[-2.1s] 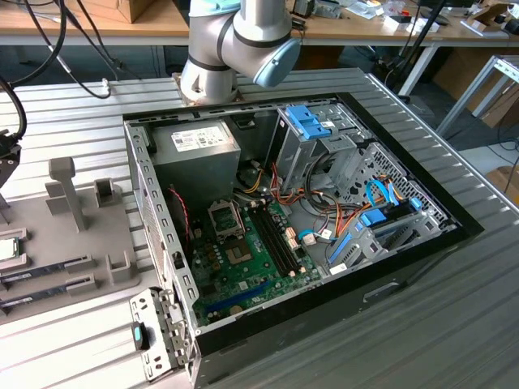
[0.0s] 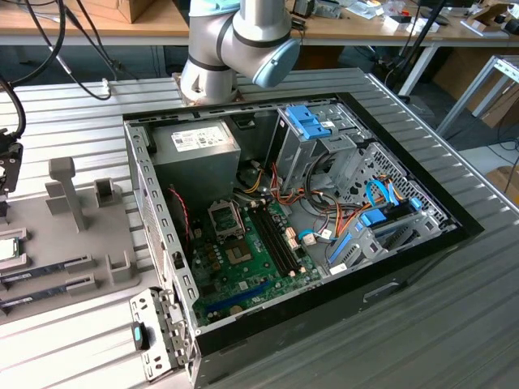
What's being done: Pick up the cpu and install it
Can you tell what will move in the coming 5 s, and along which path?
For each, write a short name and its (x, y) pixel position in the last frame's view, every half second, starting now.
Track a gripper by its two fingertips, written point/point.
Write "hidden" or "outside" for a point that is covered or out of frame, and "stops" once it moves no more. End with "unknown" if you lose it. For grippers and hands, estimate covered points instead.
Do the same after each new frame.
gripper: outside (6, 210)/outside (6, 211)/outside (7, 212)/outside (7, 212)/outside (8, 213)/outside (8, 214)/outside stops

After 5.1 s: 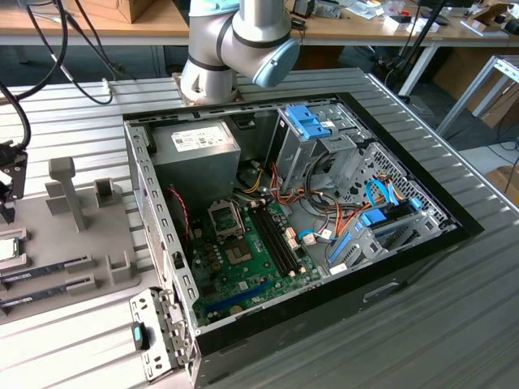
gripper: (10, 217)/outside (11, 218)/outside (11, 219)/outside (12, 220)/outside (13, 221)/outside (13, 222)/outside (14, 223)/outside (15, 224)/outside stops

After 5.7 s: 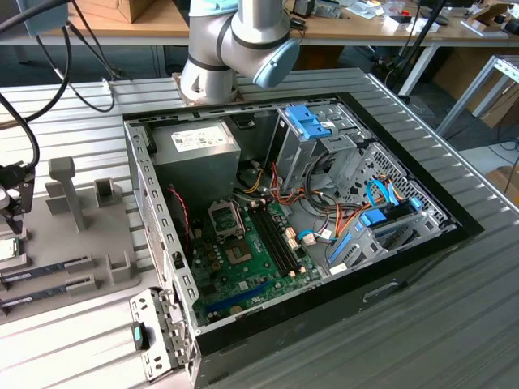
gripper: (18, 228)/outside (18, 229)/outside (18, 230)/outside (19, 231)/outside (19, 232)/outside (20, 233)/outside (20, 234)/outside (21, 235)/outside stops

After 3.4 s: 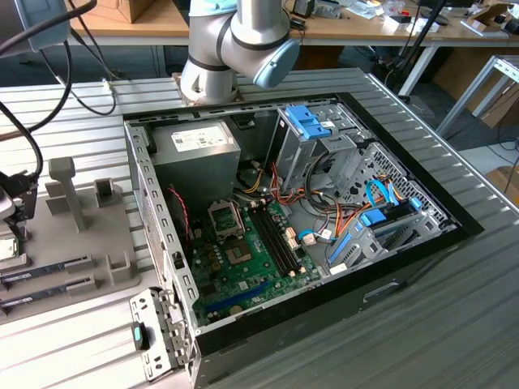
gripper: (21, 235)/outside (21, 236)/outside (22, 237)/outside (23, 238)/outside (23, 239)/outside (24, 240)/outside stops

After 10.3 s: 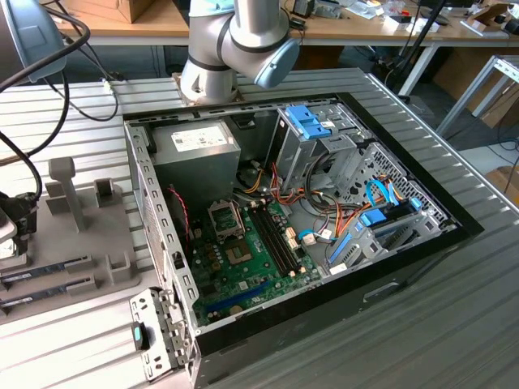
silver square CPU chip: (5, 250) (5, 249) (4, 249) (4, 248) (4, 248) (3, 246) (3, 245) (2, 243) (1, 241) stops
gripper: (23, 247)/outside (21, 247)/outside (20, 248)/outside (20, 248)/outside (19, 247)/outside (18, 245)/outside (17, 244)/outside (16, 242)/outside (15, 240)/outside stops

